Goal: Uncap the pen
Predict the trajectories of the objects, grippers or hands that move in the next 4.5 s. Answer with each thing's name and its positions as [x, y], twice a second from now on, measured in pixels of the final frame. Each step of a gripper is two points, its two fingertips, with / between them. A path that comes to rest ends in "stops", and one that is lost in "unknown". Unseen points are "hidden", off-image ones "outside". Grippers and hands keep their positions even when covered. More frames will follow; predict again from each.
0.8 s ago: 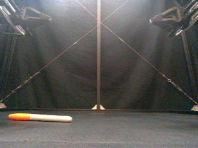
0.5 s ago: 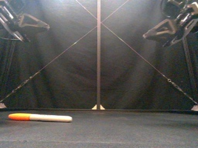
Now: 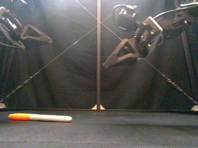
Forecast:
white marker pen body: [44, 118] [44, 118] [44, 118] [43, 118] [59, 95] [76, 65] [81, 54] [82, 52] [87, 52] [96, 53]
orange pen cap: [19, 117] [19, 117] [19, 117] [15, 117] [34, 93] [55, 62] [63, 50] [65, 47] [65, 46] [65, 45]
robot's left gripper: [44, 38]/[44, 38] [44, 40]/[44, 40] [43, 41]/[43, 41] [43, 41]/[43, 41] [49, 37]/[46, 33] [57, 42]/[51, 31] [60, 49]/[56, 38] [60, 49]/[56, 38] [60, 46]/[58, 40] [59, 44]/[57, 38]
robot's right gripper: [112, 55]/[112, 55] [82, 76]/[83, 82] [65, 87]/[69, 93] [60, 100]/[63, 102] [79, 82]/[79, 83] [91, 57]/[91, 59] [94, 48]/[93, 50] [95, 48]/[95, 50] [96, 47]/[96, 49] [108, 48]/[108, 50]

